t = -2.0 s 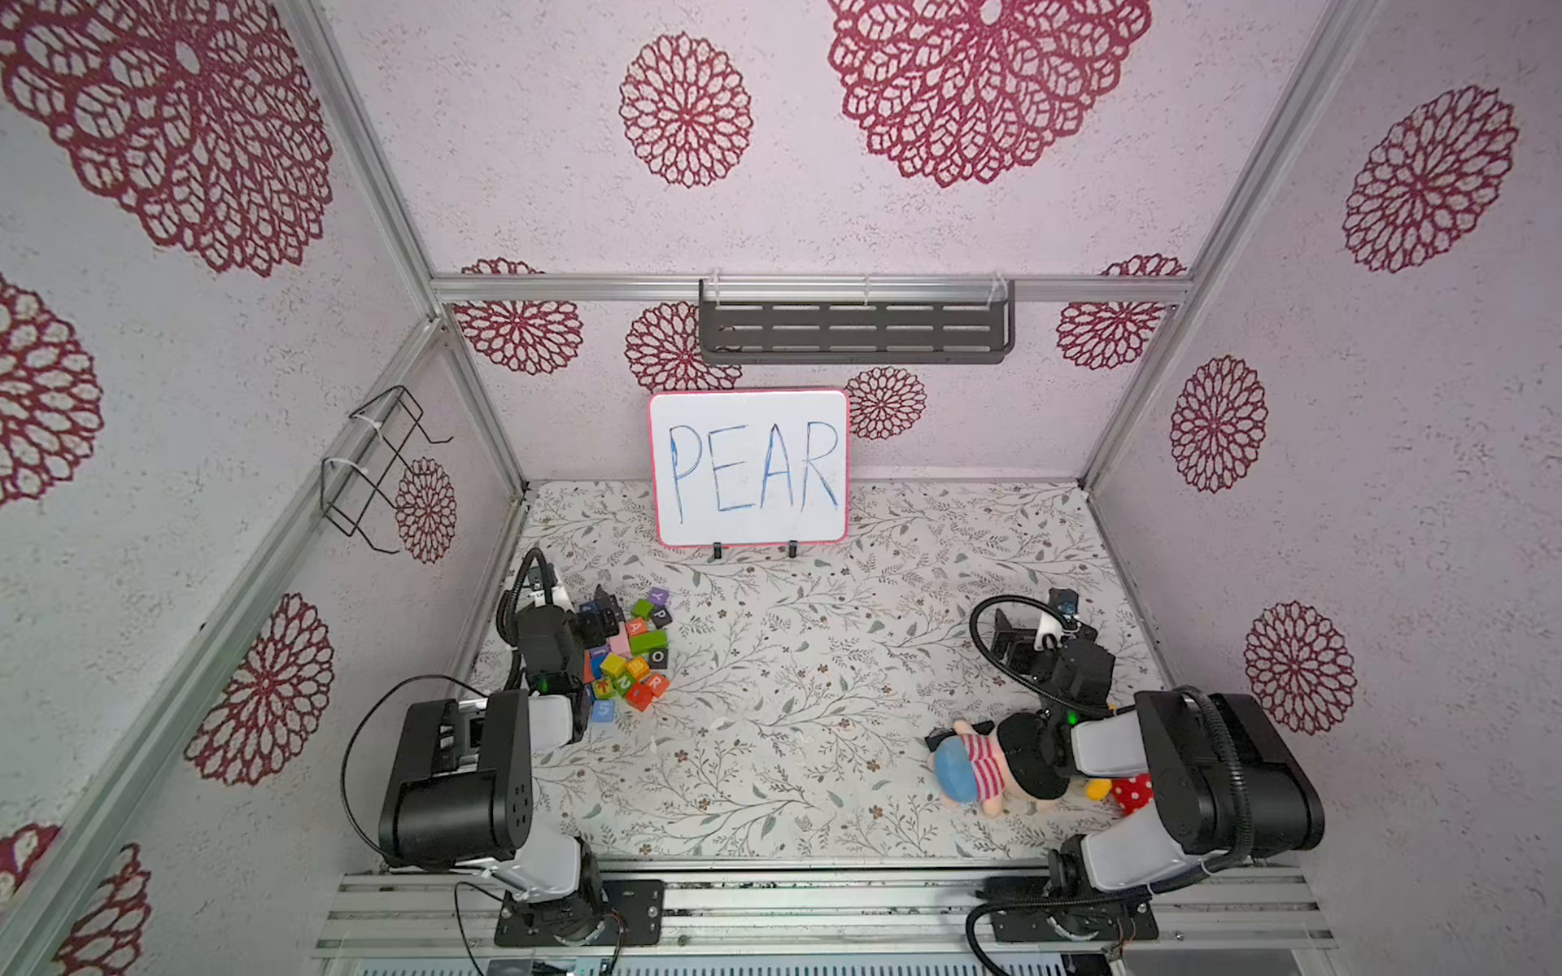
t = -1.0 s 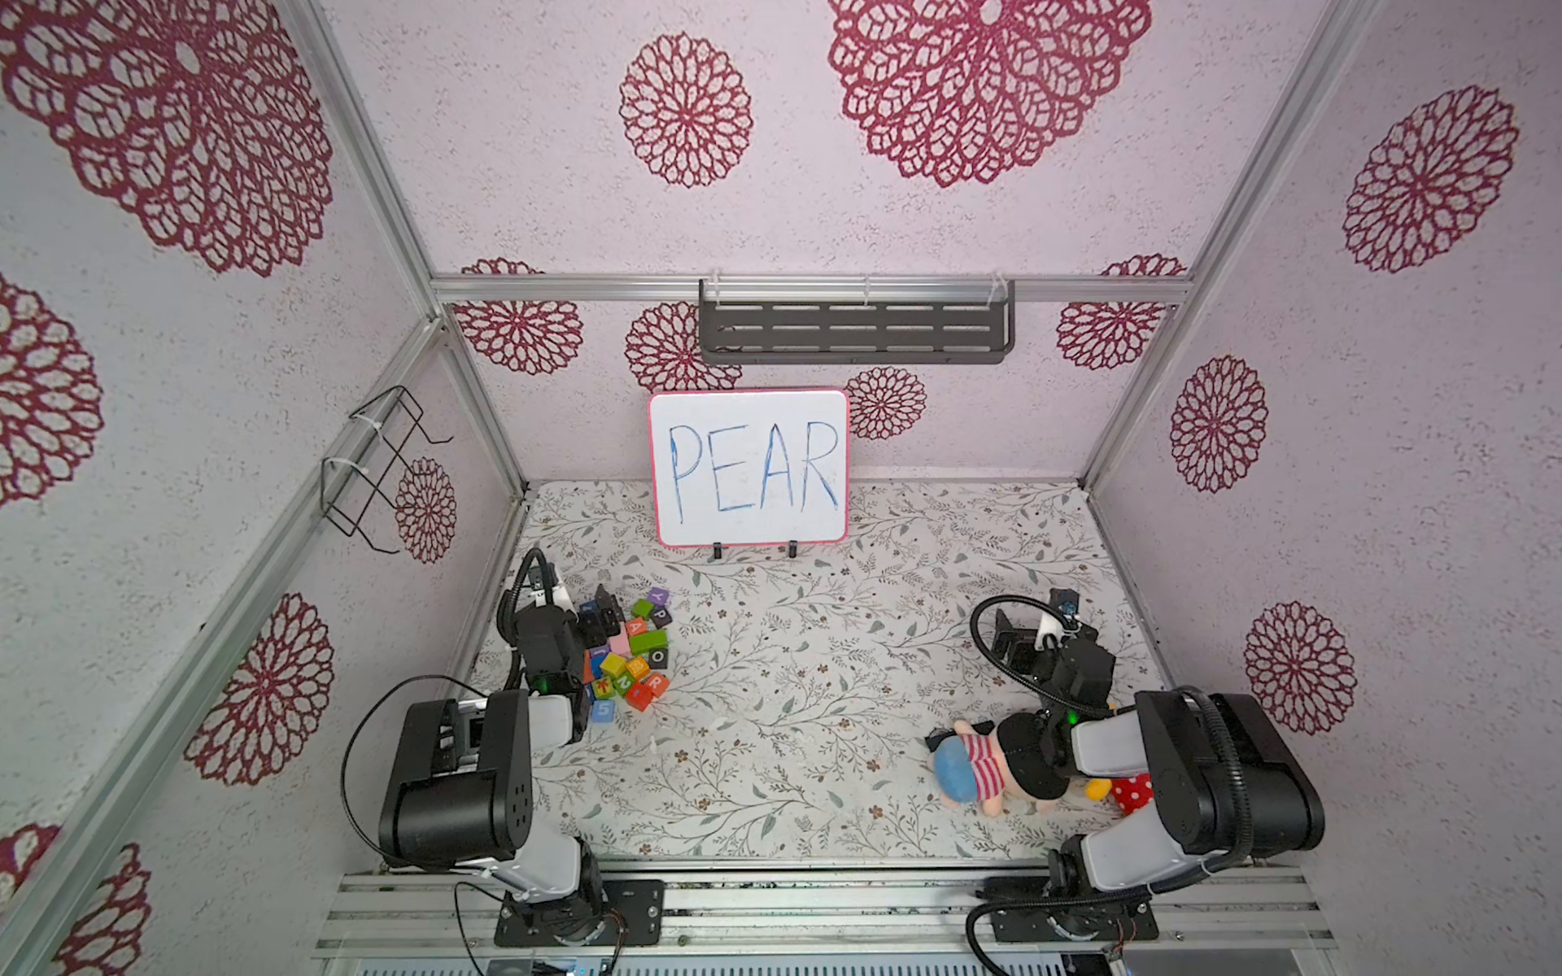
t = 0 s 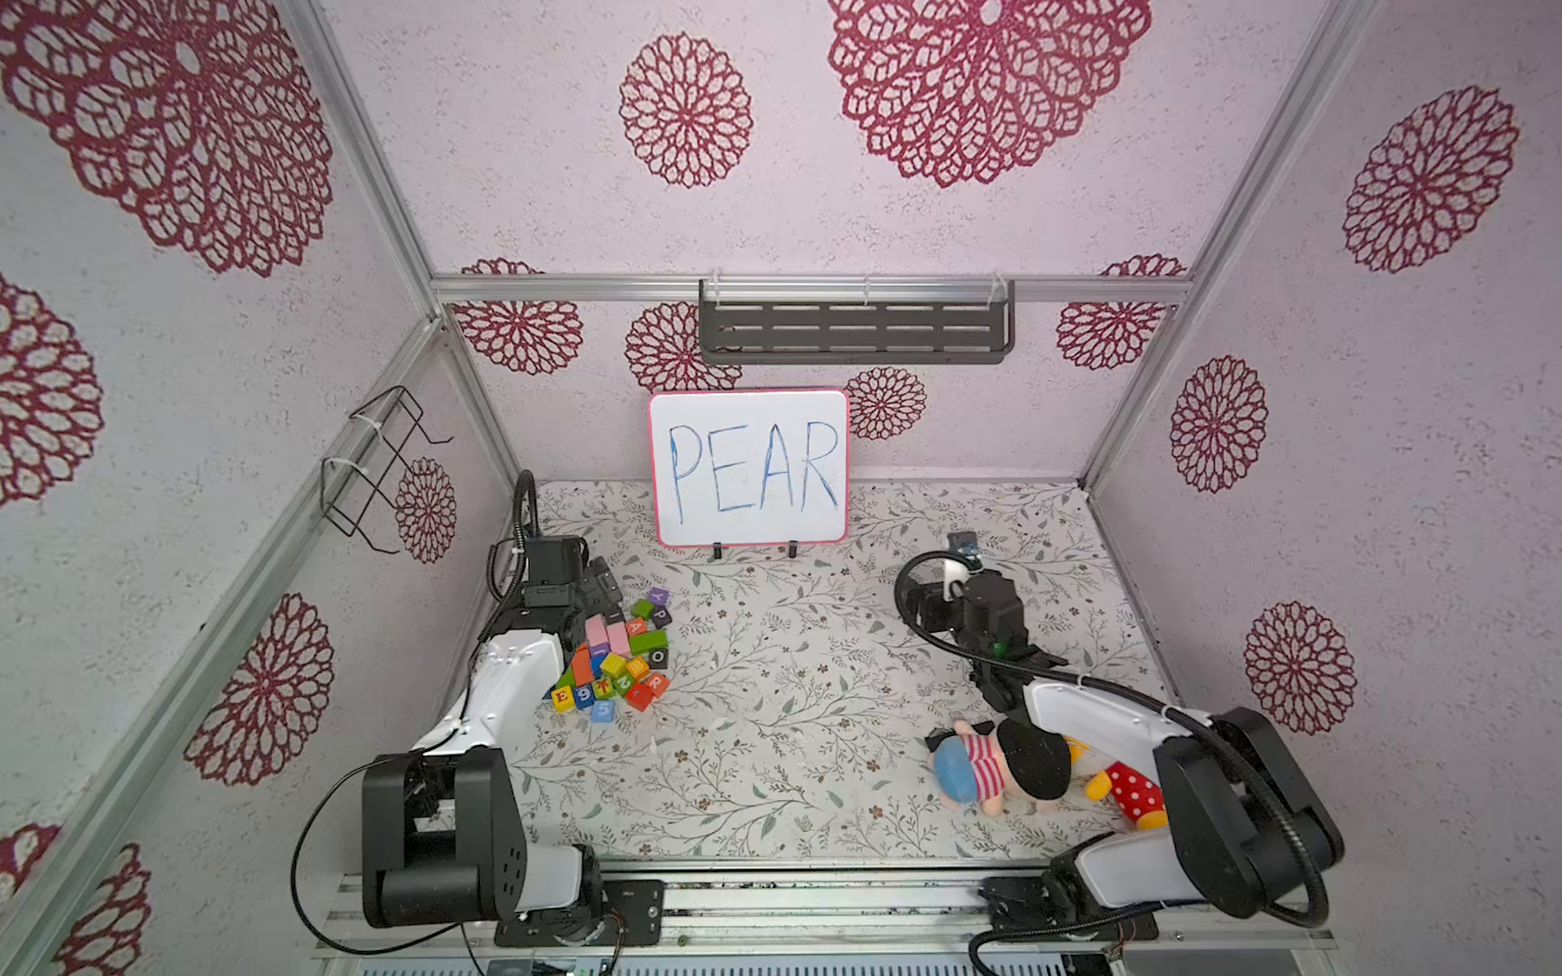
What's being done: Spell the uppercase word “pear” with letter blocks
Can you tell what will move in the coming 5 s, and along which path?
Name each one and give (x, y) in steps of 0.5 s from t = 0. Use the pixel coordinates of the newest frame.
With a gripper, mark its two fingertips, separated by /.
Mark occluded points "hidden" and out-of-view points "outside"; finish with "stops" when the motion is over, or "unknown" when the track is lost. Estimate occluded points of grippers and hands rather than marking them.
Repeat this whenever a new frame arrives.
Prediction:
robot's left gripper: (539, 604)/(597, 576) (569, 667)/(621, 634) (594, 679)/(641, 648) (595, 653)/(642, 624) (608, 611)/(649, 592) (647, 601)/(686, 593) (662, 603)/(698, 597) (650, 612)/(690, 606) (659, 624)/(693, 620) (669, 625)/(687, 623) (695, 599)/(713, 597)
robot's right gripper: (903, 578)/(961, 569) (818, 607)/(866, 585) (810, 616)/(856, 591) (801, 607)/(846, 583) (788, 596)/(831, 570) (797, 618)/(840, 591) stops

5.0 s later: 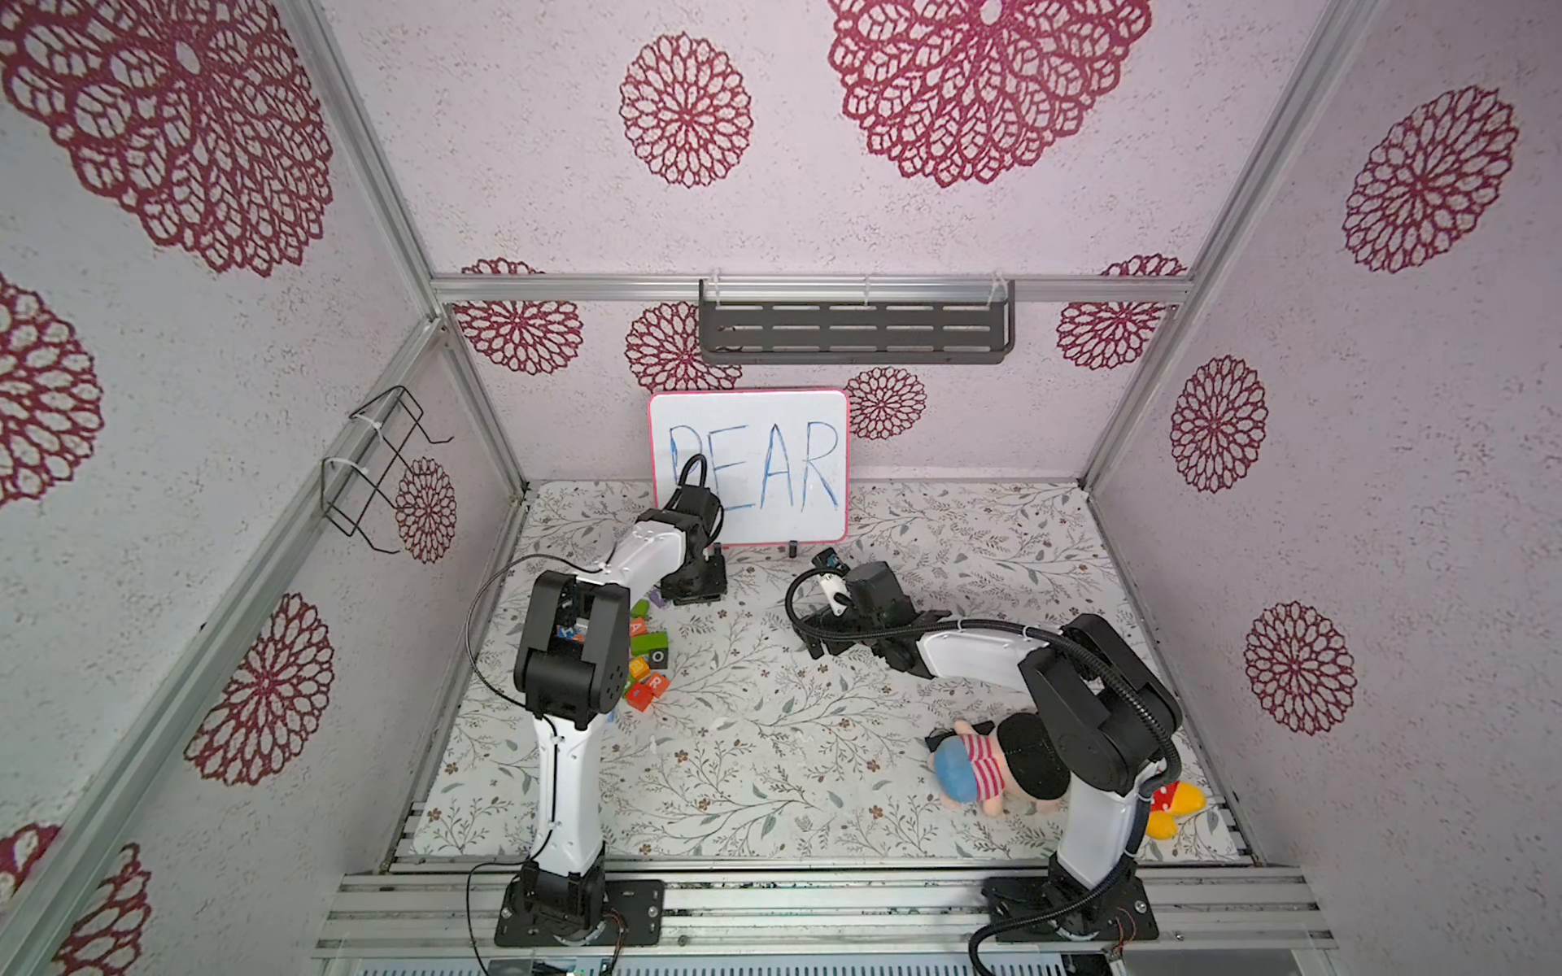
robot's left gripper: (695, 599)/(713, 597) (716, 582)/(733, 581) (713, 587)/(730, 586) (711, 588)/(730, 587) (704, 590)/(735, 588) (680, 588)/(714, 581) (653, 636)/(688, 625) (645, 666)/(678, 649) (587, 677)/(618, 651) (557, 667)/(587, 640) (563, 673)/(595, 649)
robot's right gripper: (794, 628)/(837, 601) (793, 624)/(837, 599) (793, 626)/(838, 601) (793, 626)/(838, 601) (795, 628)/(839, 604) (790, 632)/(834, 606) (772, 637)/(813, 607) (758, 640)/(798, 608) (727, 623)/(763, 587) stops

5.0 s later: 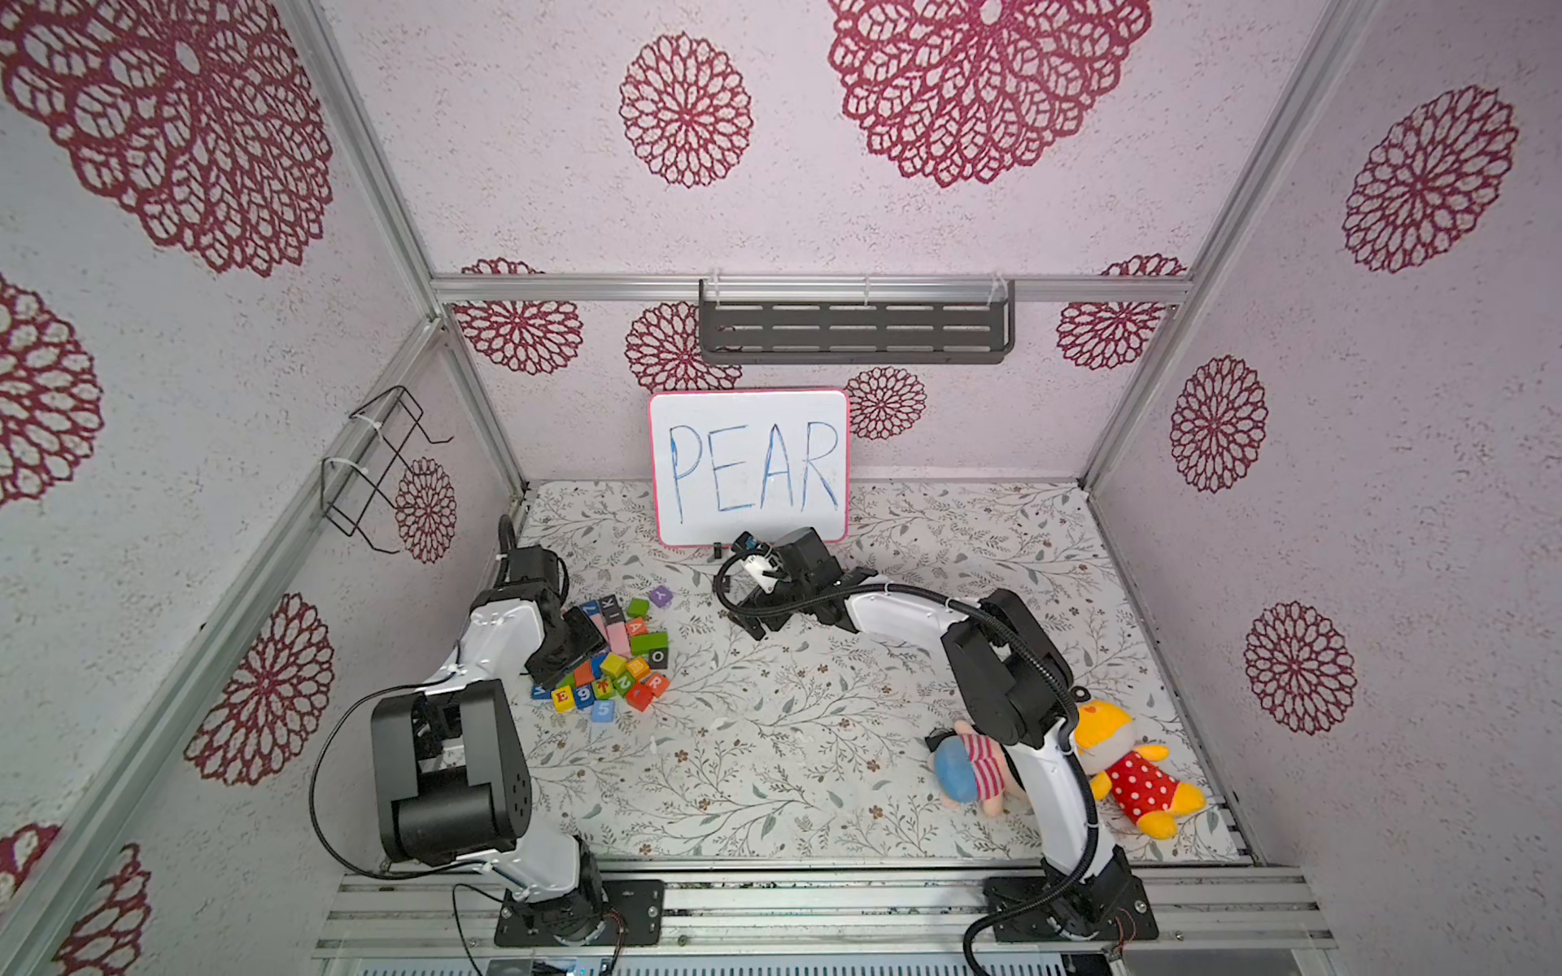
robot's left gripper: (563, 673)/(595, 649) (575, 672)/(605, 650) (544, 696)/(569, 674) (554, 706)/(573, 687) (551, 715)/(568, 698) (549, 716)/(565, 702) (571, 662)/(590, 651) (670, 586)/(688, 583) (712, 551)/(730, 551) (728, 566)/(745, 566) (735, 574)/(752, 575)
robot's right gripper: (731, 615)/(764, 579) (742, 593)/(776, 565) (733, 599)/(767, 571) (715, 628)/(748, 593) (718, 627)/(752, 592) (721, 629)/(754, 594) (730, 626)/(767, 591) (753, 626)/(796, 595) (770, 614)/(813, 587) stops

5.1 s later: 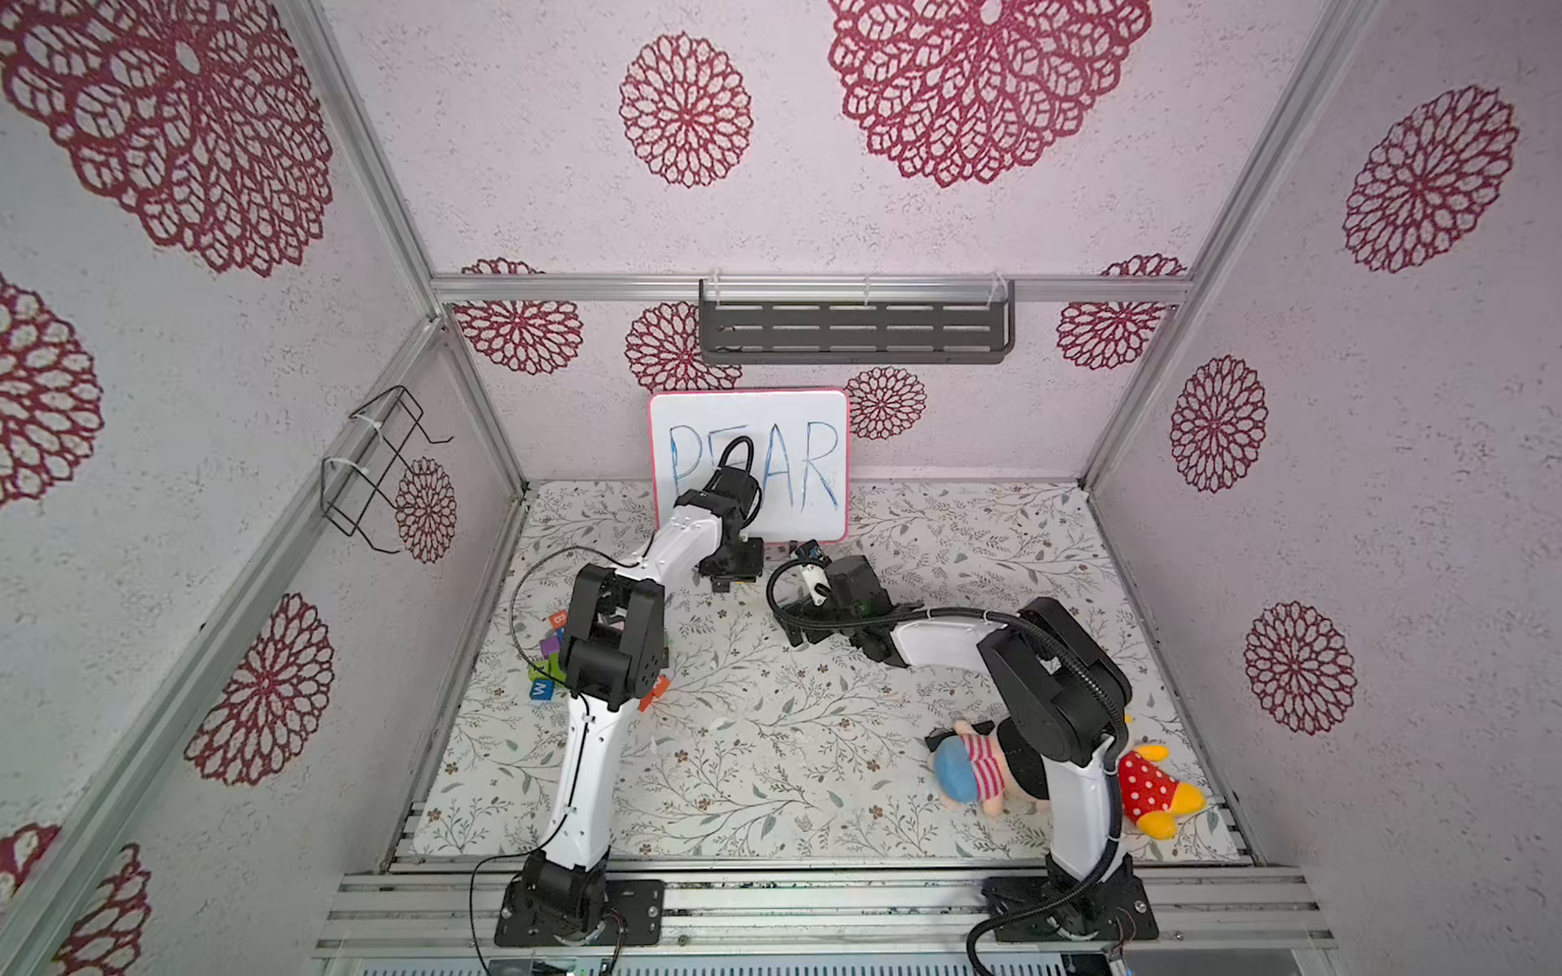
robot's left gripper: (735, 576)/(752, 576) (742, 578)/(759, 579) (742, 583)/(759, 584) (740, 586)/(757, 586) (740, 583)/(757, 583) (741, 585)/(758, 586) (739, 585)/(758, 586) (738, 579)/(760, 579) (719, 575)/(754, 572) (679, 615)/(720, 605) (612, 625)/(650, 606)
robot's right gripper: (776, 615)/(820, 590) (775, 614)/(818, 591) (774, 615)/(817, 591) (774, 615)/(817, 592) (774, 615)/(817, 592) (774, 615)/(817, 592) (774, 615)/(817, 592) (776, 619)/(818, 596) (773, 631)/(816, 606) (763, 647)/(805, 620) (732, 644)/(772, 612)

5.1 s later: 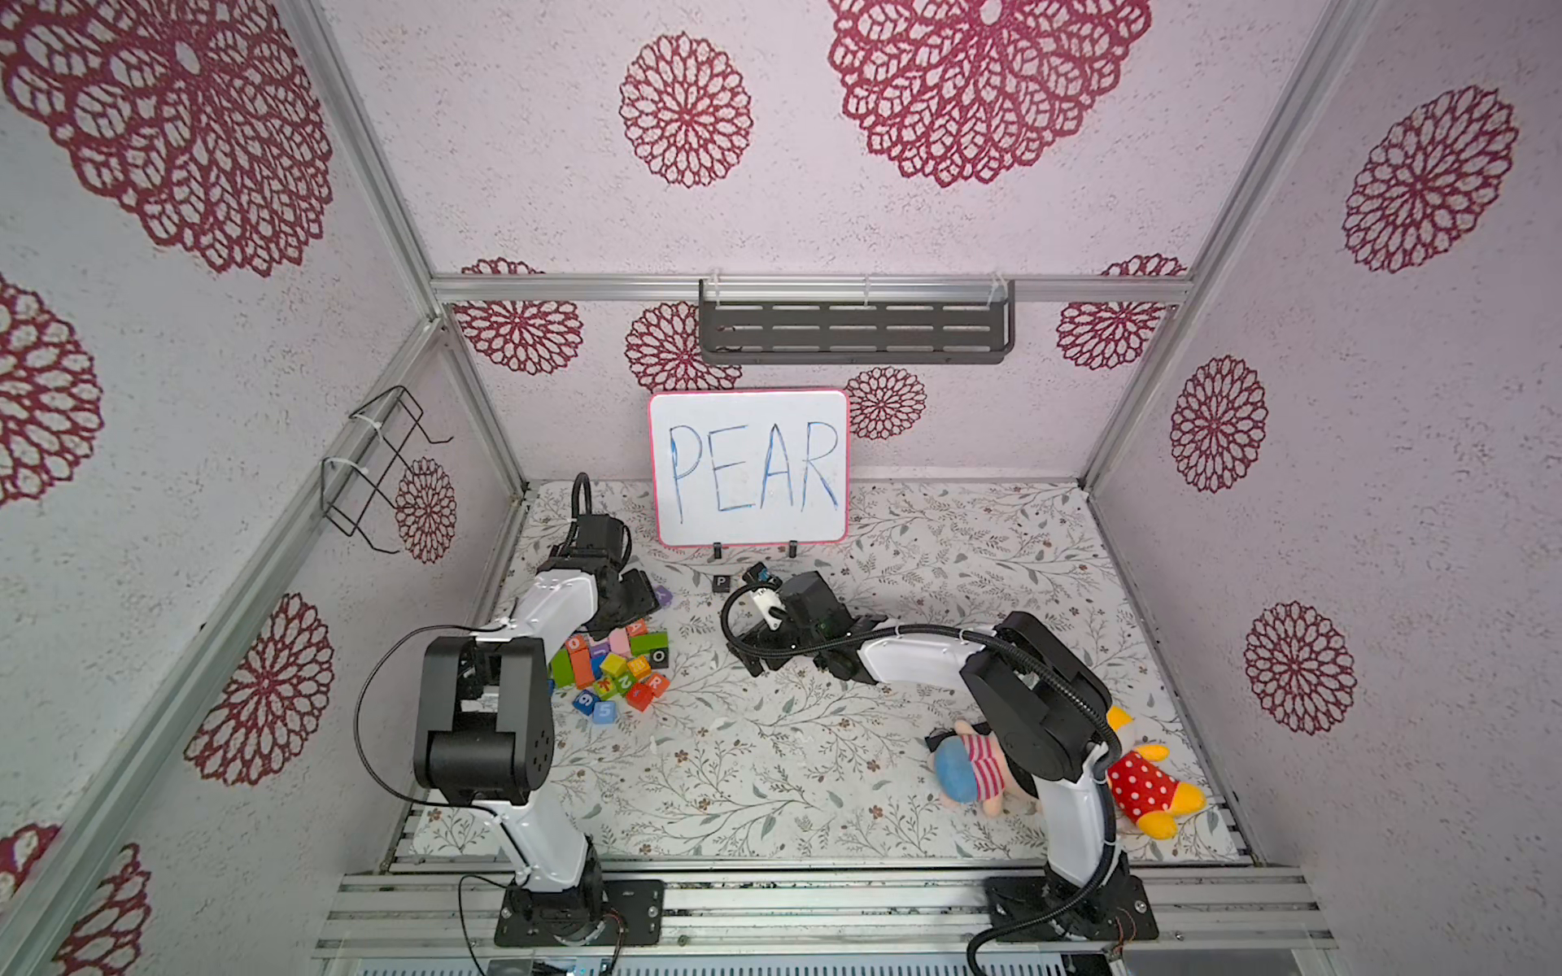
orange letter A block: (637, 627) (637, 627) (637, 627) hidden (658, 627) (687, 630) (718, 640) (727, 644) (733, 651) (742, 661) (744, 664)
robot's left gripper: (615, 622)/(650, 603) (624, 632)/(657, 614) (635, 629)/(666, 614) (639, 632)/(666, 621) (645, 620)/(663, 613) (680, 623)/(697, 617) (711, 641)/(730, 633) (714, 647)/(744, 633) (728, 630)/(752, 619) (736, 658)/(757, 646) (678, 655)/(717, 632)
robot's right gripper: (731, 646)/(771, 613) (732, 648)/(772, 615) (741, 660)/(780, 628) (742, 660)/(782, 627) (742, 660)/(781, 627) (751, 668)/(792, 635) (760, 669)/(802, 636) (762, 665)/(806, 637) (767, 672)/(812, 646) (766, 647)/(810, 636) (733, 637)/(772, 637)

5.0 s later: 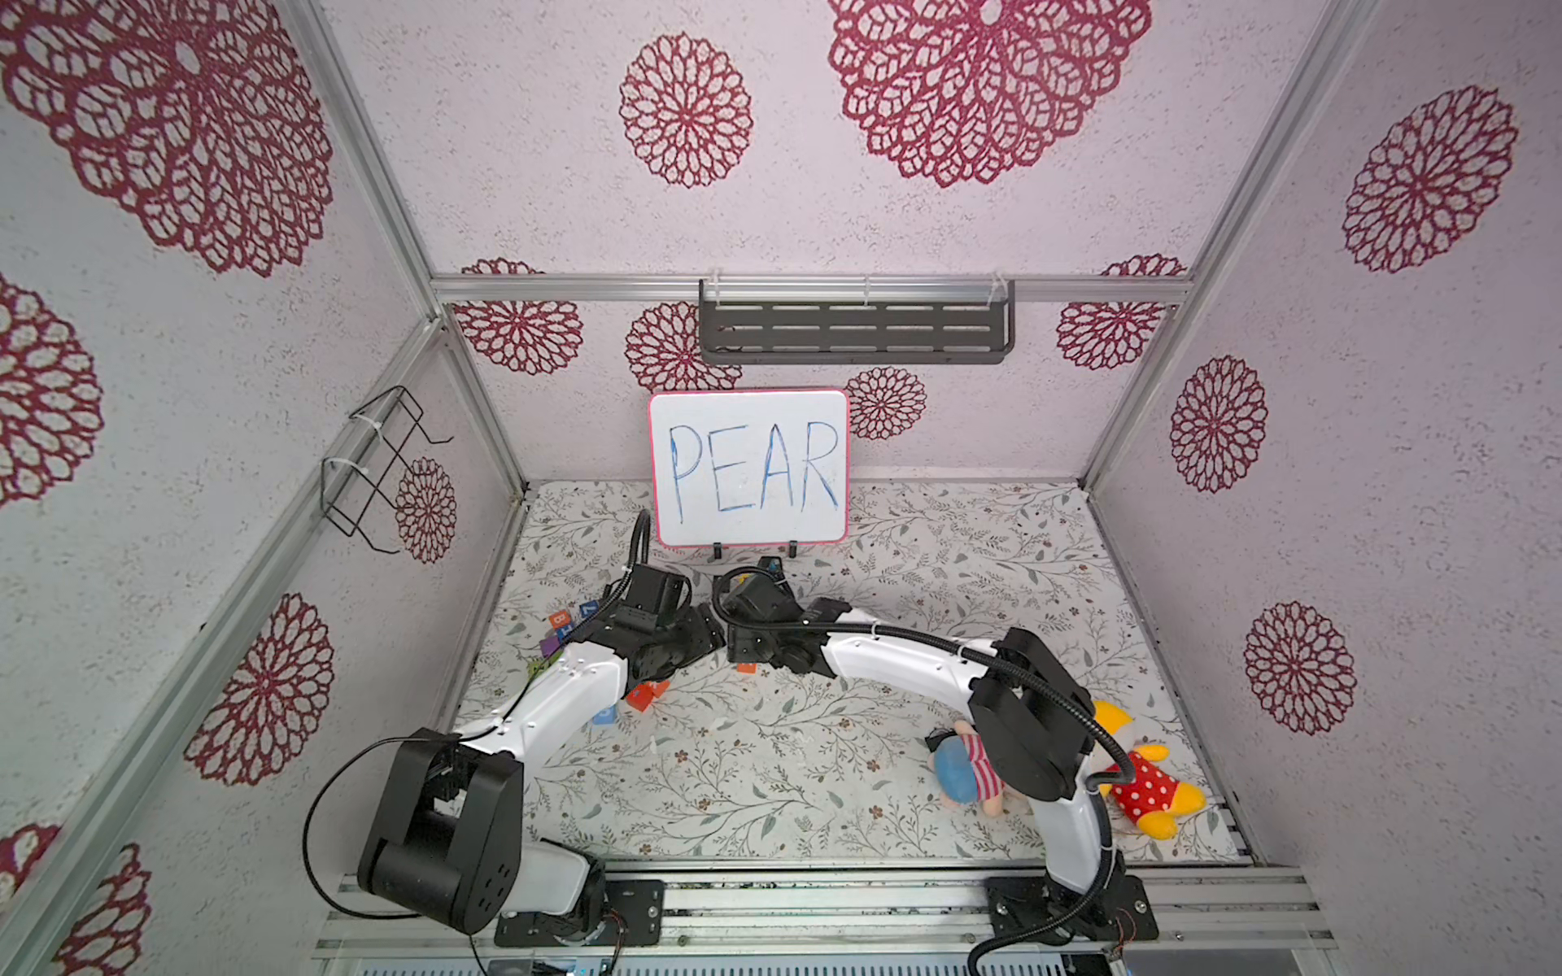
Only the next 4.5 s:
orange letter A block: (744, 664) hidden hidden hidden hidden hidden hidden hidden hidden (774, 583)
robot's left gripper: (681, 652)/(719, 629) (649, 673)/(696, 644) (649, 676)/(698, 646) (644, 669)/(695, 639) (644, 642)/(694, 613) (642, 644)/(692, 615) (640, 644)/(690, 614) (636, 652)/(687, 621) (611, 681)/(661, 644) (591, 697)/(640, 655)
robot's right gripper: (735, 635)/(776, 635) (739, 662)/(773, 661) (746, 656)/(765, 656) (755, 646)/(771, 646) (784, 584)/(800, 586) (772, 581)/(787, 584) (768, 578)/(786, 582) (763, 576)/(787, 581) (758, 583)/(785, 588) (671, 638)/(707, 642)

